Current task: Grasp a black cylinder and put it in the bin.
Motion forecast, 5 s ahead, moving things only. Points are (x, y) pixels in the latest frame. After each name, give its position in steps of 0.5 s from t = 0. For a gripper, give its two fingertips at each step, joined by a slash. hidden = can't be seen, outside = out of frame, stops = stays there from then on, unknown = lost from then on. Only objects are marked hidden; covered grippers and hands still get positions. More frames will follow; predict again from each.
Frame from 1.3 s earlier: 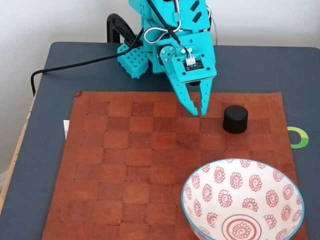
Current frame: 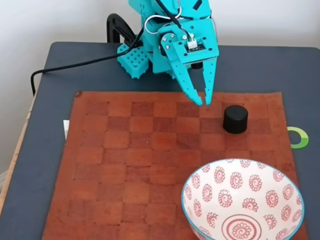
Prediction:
black cylinder: (235, 119) (235, 119) (235, 119) (235, 119) (235, 119) (235, 119) (235, 119) (235, 119) (235, 119) (238, 119) (242, 119)
turquoise gripper: (201, 104)/(208, 104) (200, 93)/(208, 93) (202, 69)/(209, 68) (206, 58)/(218, 56) (211, 78)/(233, 74) (216, 99)/(249, 91) (218, 116)/(257, 107) (214, 123)/(253, 116) (215, 125)/(250, 119) (224, 125)/(252, 120) (228, 125)/(255, 119)

